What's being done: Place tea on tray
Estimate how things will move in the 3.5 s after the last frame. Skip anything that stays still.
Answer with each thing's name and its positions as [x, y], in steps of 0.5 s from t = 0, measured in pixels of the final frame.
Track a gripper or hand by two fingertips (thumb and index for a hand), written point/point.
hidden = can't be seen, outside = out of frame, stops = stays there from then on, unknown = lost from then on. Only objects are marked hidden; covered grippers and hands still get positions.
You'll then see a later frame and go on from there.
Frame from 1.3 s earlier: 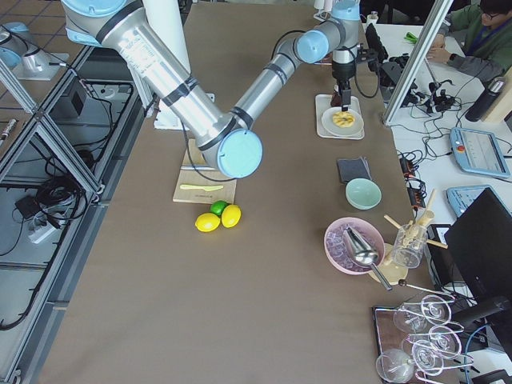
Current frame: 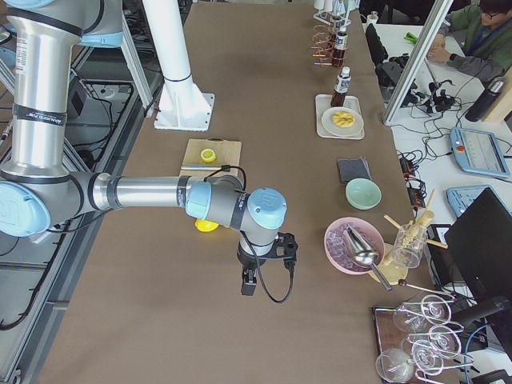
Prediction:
human hand on the left: [435, 48]/[428, 51] [433, 47]/[427, 50] [432, 45]/[425, 48] [431, 44]/[424, 47] [430, 43]/[423, 45] [428, 40]/[421, 42] [426, 37]/[419, 38] [424, 35]/[417, 35]
human hand on the right: [432, 50]/[426, 54] [432, 48]/[426, 53] [433, 47]/[427, 52] [434, 46]/[428, 50] [435, 45]/[430, 49] [436, 42]/[431, 46] [437, 39]/[433, 43] [438, 37]/[434, 40]
robot's left gripper: outside/[289, 3] outside outside stops

